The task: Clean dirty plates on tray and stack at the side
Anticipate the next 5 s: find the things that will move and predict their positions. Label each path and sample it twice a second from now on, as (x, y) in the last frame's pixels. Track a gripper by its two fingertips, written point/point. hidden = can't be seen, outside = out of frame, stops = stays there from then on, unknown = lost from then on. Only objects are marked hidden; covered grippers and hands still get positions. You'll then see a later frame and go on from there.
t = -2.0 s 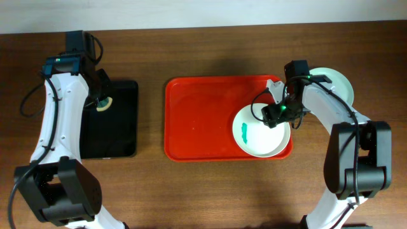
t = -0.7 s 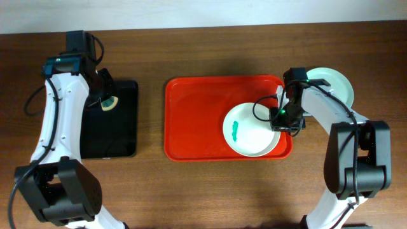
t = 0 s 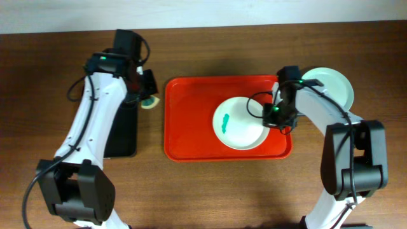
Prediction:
white plate: (241, 123) (212, 121) (207, 119) (206, 118) (206, 117) (203, 117) (201, 118) (201, 119) (201, 120) (204, 111) (208, 96)
green and yellow sponge: (148, 99) (182, 109) (199, 116) (198, 118) (194, 119) (199, 113) (201, 113) (198, 118) (195, 124) (177, 123) (148, 117)
robot's left gripper: (145, 94)/(145, 94) (183, 103)/(183, 103) (200, 111)/(200, 111) (198, 112)/(198, 112) (199, 117)/(199, 117) (185, 110)/(185, 110) (202, 114)/(202, 114) (175, 109)/(175, 109) (194, 120)/(194, 120) (173, 118)/(173, 118) (147, 93)/(147, 93)
robot's right gripper: (268, 126)/(268, 126) (238, 119)/(238, 119) (234, 119)/(234, 119) (232, 116)/(232, 116) (231, 117)/(231, 117) (229, 119)/(229, 119) (229, 119)/(229, 119) (227, 119)/(227, 119) (228, 119)/(228, 119) (227, 119)/(227, 119) (237, 105)/(237, 105)

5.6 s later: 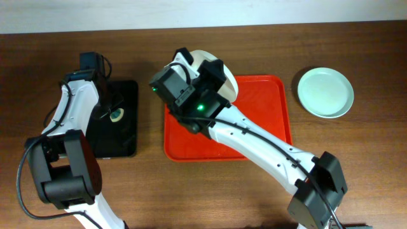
white plate: (214, 77) hidden hidden hidden (281, 73) (333, 80) (328, 86) (324, 90) stops
robot's left gripper: (111, 110)/(111, 110) (104, 121)/(120, 109) (89, 104)/(114, 85) stops
robot's right gripper: (221, 62)/(221, 62) (220, 60)/(220, 59) (217, 66)/(217, 66) (214, 87)/(214, 86) (323, 74)/(323, 74) (355, 97)/(357, 99) (344, 95)/(364, 113) (309, 105)/(340, 116) (304, 131)/(338, 138) (291, 139)/(326, 137) (281, 141)/(315, 133)

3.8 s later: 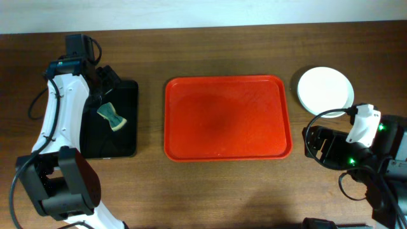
robot's left gripper: (89, 104)/(114, 85) (89, 104)/(114, 85) (89, 104)/(114, 85) (89, 104)/(114, 85) (89, 104)/(114, 85) (89, 104)/(114, 85) (89, 104)/(114, 85) (89, 104)/(114, 85) (87, 106)/(113, 87) (91, 93)/(123, 79) (87, 128)/(126, 124)
robot's right gripper: (304, 131)/(338, 138) (301, 134)/(334, 141) (281, 145)/(316, 136) (284, 141)/(319, 136) stops

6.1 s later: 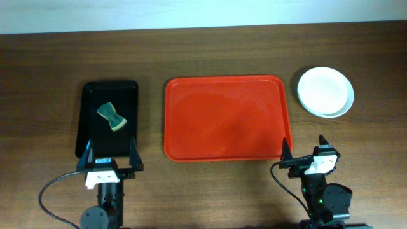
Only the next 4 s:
robot's left gripper: (93, 139)/(131, 137) (100, 146)/(135, 144) stops

